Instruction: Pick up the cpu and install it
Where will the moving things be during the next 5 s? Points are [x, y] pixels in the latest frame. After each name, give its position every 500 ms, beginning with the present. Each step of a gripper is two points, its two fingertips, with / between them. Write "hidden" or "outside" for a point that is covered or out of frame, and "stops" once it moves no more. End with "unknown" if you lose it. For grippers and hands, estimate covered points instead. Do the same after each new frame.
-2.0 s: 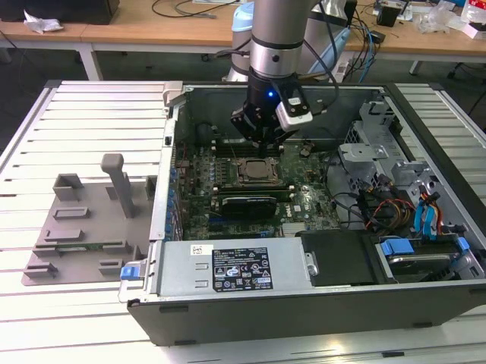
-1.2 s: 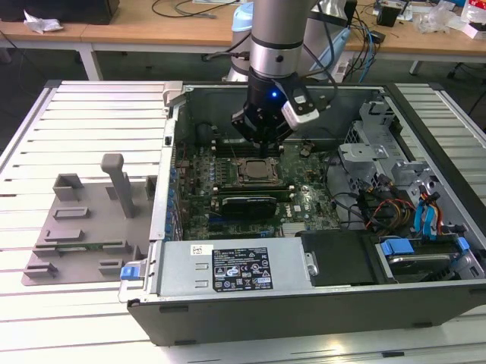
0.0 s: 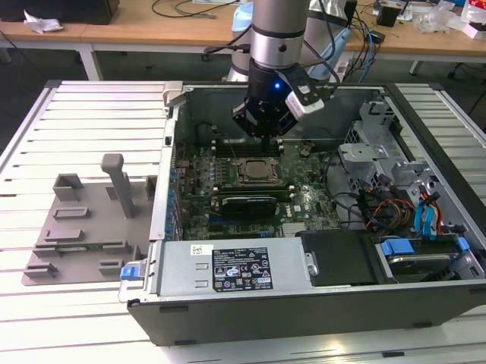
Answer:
gripper: [263, 156]/[263, 156] [264, 154]/[263, 154] [264, 151]/[264, 151] [263, 151]/[263, 151] [255, 151]/[255, 151] [249, 151]/[249, 151] [245, 151]/[245, 151] [241, 151]/[241, 151] [240, 151]/[240, 151] stops

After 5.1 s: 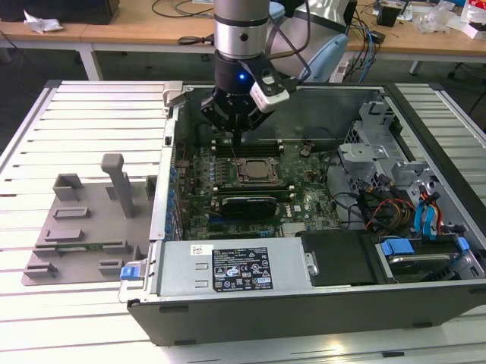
metal CPU socket lever: [232, 148] [232, 148] [232, 148] [232, 148] [233, 148] [234, 147] [235, 147] [236, 146] [248, 150] [253, 152] [253, 152]
gripper: [236, 151]/[236, 151] [235, 150]/[234, 150] [234, 150]/[233, 150] [227, 150]/[227, 150] [221, 150]/[221, 150] [220, 145]/[220, 145] [223, 145]/[223, 145] [233, 145]/[232, 145] [239, 145]/[239, 145] [243, 145]/[243, 145] [244, 144]/[244, 144]

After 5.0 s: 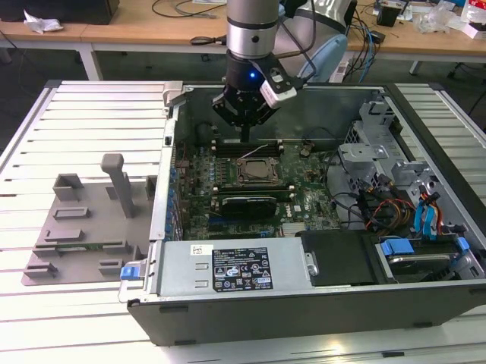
gripper: [244, 144]/[244, 144] [244, 145]/[244, 145] [244, 147]/[244, 147] [244, 149]/[244, 149] [244, 151]/[244, 151] [244, 158]/[243, 158] [244, 160]/[243, 160] [250, 161]/[250, 161] [255, 161]/[255, 161] [260, 162]/[259, 162] [261, 162]/[261, 162]

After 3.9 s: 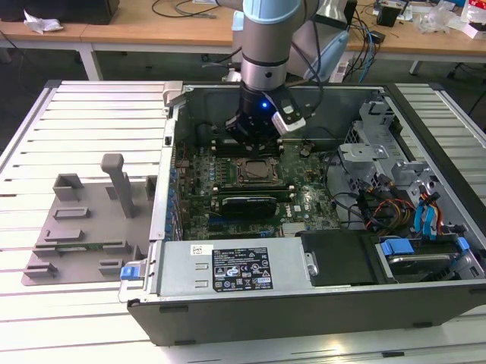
gripper: [254, 161]/[254, 161] [259, 162]/[259, 162] [261, 162]/[260, 162] [261, 162]/[261, 162] stops

